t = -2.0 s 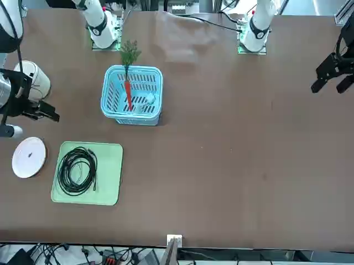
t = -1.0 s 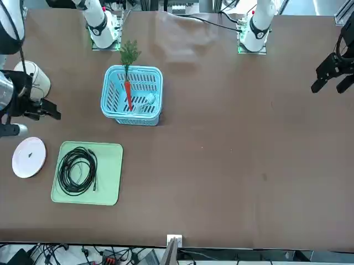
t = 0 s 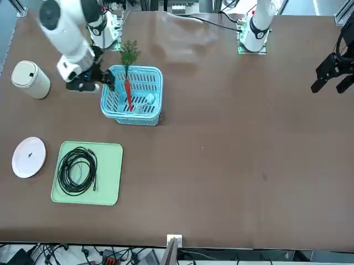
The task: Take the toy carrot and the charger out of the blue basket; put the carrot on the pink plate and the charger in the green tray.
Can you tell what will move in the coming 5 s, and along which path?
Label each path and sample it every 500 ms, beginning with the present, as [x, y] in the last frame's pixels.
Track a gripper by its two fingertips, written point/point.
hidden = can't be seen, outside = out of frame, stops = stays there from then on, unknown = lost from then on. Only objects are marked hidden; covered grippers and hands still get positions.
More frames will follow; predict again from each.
toy carrot: [128, 76] [128, 76] [128, 76] [128, 76] [127, 76] [126, 75] [124, 75] [106, 68] [65, 75] [37, 97] [16, 122]
left gripper: [113, 91]/[114, 79] [125, 92]/[127, 81] [133, 92]/[135, 81] [136, 91]/[138, 81] [137, 88]/[139, 80] [135, 86]/[137, 79] [134, 83]/[135, 77] [118, 77]/[120, 70] [77, 86]/[79, 79] [49, 107]/[51, 101] [27, 130]/[29, 123]

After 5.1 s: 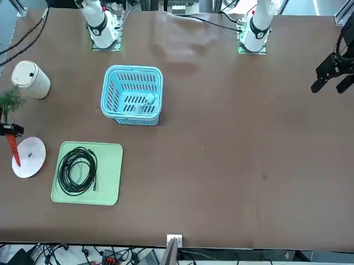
toy carrot: [11, 128] [15, 137] [19, 145] [23, 148] [27, 151] stops
left gripper: [22, 135]/[23, 129] [25, 144]/[27, 137] [29, 152]/[31, 146] [30, 154]/[30, 146] [31, 156]/[28, 146] [27, 157]/[23, 147] [25, 151]/[21, 141] [47, 131]/[45, 122] [92, 114]/[92, 105] [127, 106]/[130, 97] [142, 107]/[146, 98]

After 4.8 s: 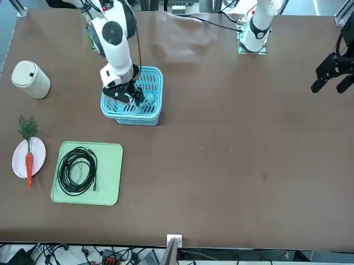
light blue charger with cable: [144, 104] [144, 104] [144, 104] [144, 104] [144, 104] [144, 104] [144, 104] [143, 105] [138, 108] [132, 106] [126, 101]
left gripper: [139, 105]/[143, 97] [145, 108]/[149, 99] [147, 112]/[150, 103] [145, 114]/[148, 107] [142, 113]/[145, 109] [141, 113]/[144, 110] [142, 113]/[144, 110] [140, 113]/[143, 110] [140, 108]/[142, 105] [136, 100]/[139, 97] [129, 93]/[132, 89]

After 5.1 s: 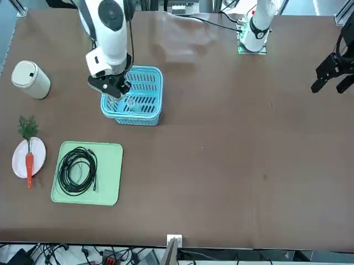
light blue charger with cable: [125, 100] [102, 103] [88, 118] [86, 137] [92, 155] [94, 163] [93, 167] [90, 169] stops
left gripper: [127, 91]/[130, 87] [103, 96]/[107, 90] [82, 117]/[87, 112] [80, 136]/[84, 131] [89, 153]/[93, 149] [94, 161]/[97, 157] [92, 164]/[95, 158] [88, 167]/[90, 158] [89, 170]/[90, 158] [80, 158]/[80, 146] [71, 145]/[71, 135]

